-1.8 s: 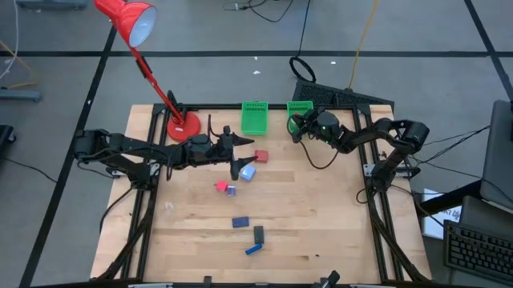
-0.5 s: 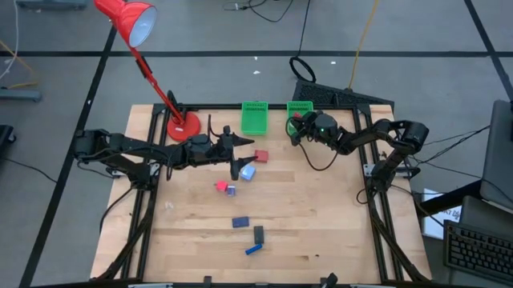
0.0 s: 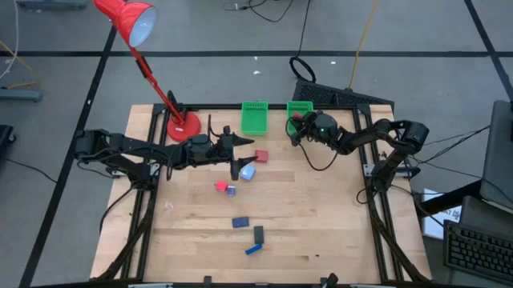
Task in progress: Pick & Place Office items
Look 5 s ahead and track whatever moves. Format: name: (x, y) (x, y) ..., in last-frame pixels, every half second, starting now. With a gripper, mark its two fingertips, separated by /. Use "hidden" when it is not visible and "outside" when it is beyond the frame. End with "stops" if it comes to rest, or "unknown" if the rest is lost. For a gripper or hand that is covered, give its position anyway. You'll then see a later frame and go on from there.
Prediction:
robot's left gripper: (254, 141)/(258, 156) (253, 141)/(257, 156) (233, 139)/(236, 154) (219, 136)/(223, 151) (210, 137)/(215, 150) stops
robot's right gripper: (291, 121)/(293, 120) (290, 117)/(291, 115) (297, 117)/(298, 115) (302, 117)/(304, 115) (302, 117)/(304, 115) (292, 145)/(292, 143) (269, 162)/(272, 150) (261, 164)/(264, 151) (262, 164)/(264, 152) stops

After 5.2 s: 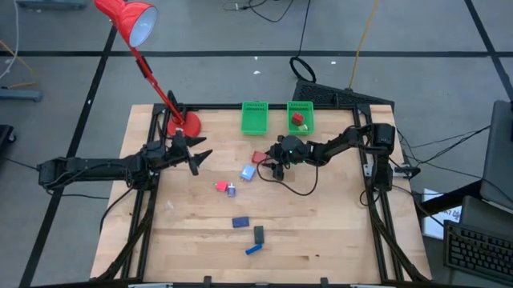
flat red charger: (260, 158) (259, 155) (265, 144) (271, 134) (278, 123) (286, 115) (293, 111) (302, 110) (310, 109) stops
robot's right gripper: (264, 163)/(265, 155) (263, 161)/(264, 152) (264, 157)/(266, 149) (271, 144)/(275, 135) (281, 129)/(287, 122) (287, 121)/(293, 115) (291, 116)/(297, 111) (302, 110)/(309, 105) (309, 116)/(315, 112) stops

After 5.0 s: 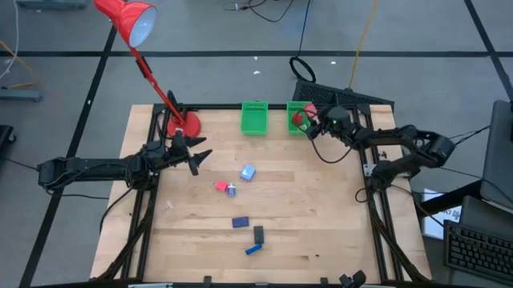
flat red charger: (310, 110) (307, 111) (305, 111) (305, 111) (306, 113) (304, 114) (299, 114) stops
robot's right gripper: (309, 117)/(316, 112) (305, 118)/(312, 113) (305, 118)/(312, 113) (305, 118)/(312, 113) (305, 118)/(313, 112) (304, 117)/(312, 111) (304, 115)/(312, 110) (304, 115)/(312, 110) (304, 115)/(312, 110) (300, 116)/(308, 110) (291, 119)/(297, 112)

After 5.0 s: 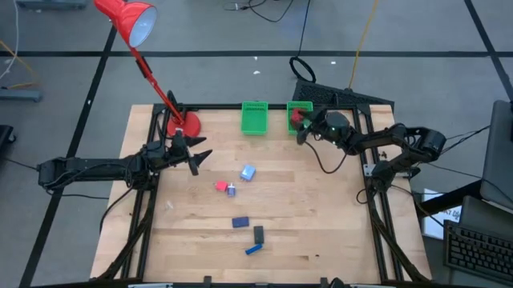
robot's left gripper: (207, 139)/(213, 150) (207, 139)/(212, 150) (207, 139)/(213, 150) (207, 139)/(212, 150) (207, 138)/(212, 149) (207, 138)/(212, 148) (209, 141)/(213, 151) (214, 163)/(214, 175) (233, 191)/(232, 206) (243, 219)/(242, 234) (241, 212)/(242, 227)
robot's right gripper: (291, 119)/(297, 112) (284, 126)/(288, 118) (279, 150)/(279, 141) (286, 186)/(280, 175) (307, 180)/(304, 169) (314, 177)/(311, 165) (317, 172)/(314, 160) (316, 169)/(314, 157) (314, 163)/(314, 152) (315, 173)/(312, 162) (315, 178)/(311, 167)

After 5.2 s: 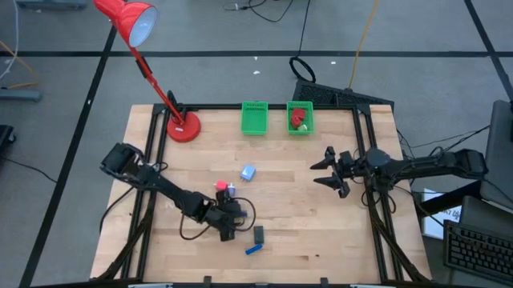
dark blue eraser: (239, 215) (239, 214) (240, 216) (240, 217) (240, 217) (244, 216) (253, 192) (256, 159) (253, 133) (250, 127) (247, 121)
robot's left gripper: (239, 209)/(241, 223) (239, 208)/(241, 222) (240, 215)/(241, 222) (240, 216)/(241, 221) (241, 216)/(242, 220) (245, 216)/(246, 219) (253, 190)/(254, 194) (256, 158)/(257, 161) (251, 128)/(253, 131) (242, 108)/(244, 109) (245, 116)/(247, 117)

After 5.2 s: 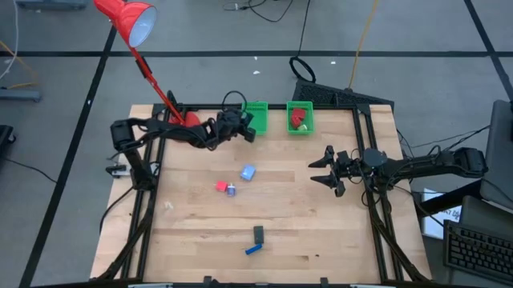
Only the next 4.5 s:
robot's left gripper: (247, 120)/(249, 121) (246, 118)/(250, 120) (250, 119)/(253, 121) (246, 139)/(249, 142) (233, 170)/(235, 174) (219, 181)/(220, 186) (217, 176)/(220, 189) (220, 181)/(222, 193) stops

